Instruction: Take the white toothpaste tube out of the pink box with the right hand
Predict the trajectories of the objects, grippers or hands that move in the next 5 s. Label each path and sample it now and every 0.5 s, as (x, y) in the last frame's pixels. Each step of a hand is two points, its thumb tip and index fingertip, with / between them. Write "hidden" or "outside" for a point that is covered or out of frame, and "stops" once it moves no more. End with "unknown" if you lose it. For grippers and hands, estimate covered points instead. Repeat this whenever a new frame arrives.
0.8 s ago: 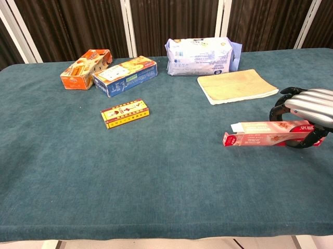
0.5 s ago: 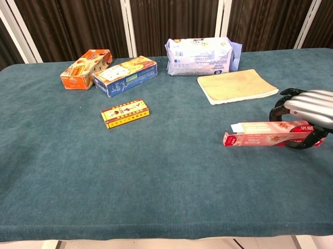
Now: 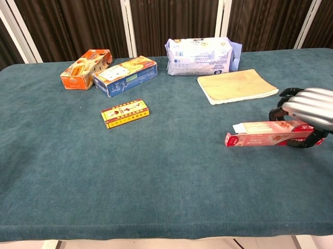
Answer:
pink toothpaste box: (278, 133) (276, 118) (272, 96) (268, 77) (265, 75) (272, 61) (293, 40) (297, 80) (287, 129) (284, 141) (284, 141)
white toothpaste tube: hidden hidden hidden hidden (241, 109) (238, 108) (214, 112) (200, 116) stops
right robot hand: (287, 143)/(273, 122) (287, 125)/(269, 106) (281, 99)/(259, 89) (277, 78)/(250, 75) (274, 77)/(247, 74) (283, 63)/(259, 54) (315, 37)/(294, 22) (314, 82)/(298, 63) (298, 137)/(281, 116) (313, 138)/(289, 98) (332, 128)/(301, 69)

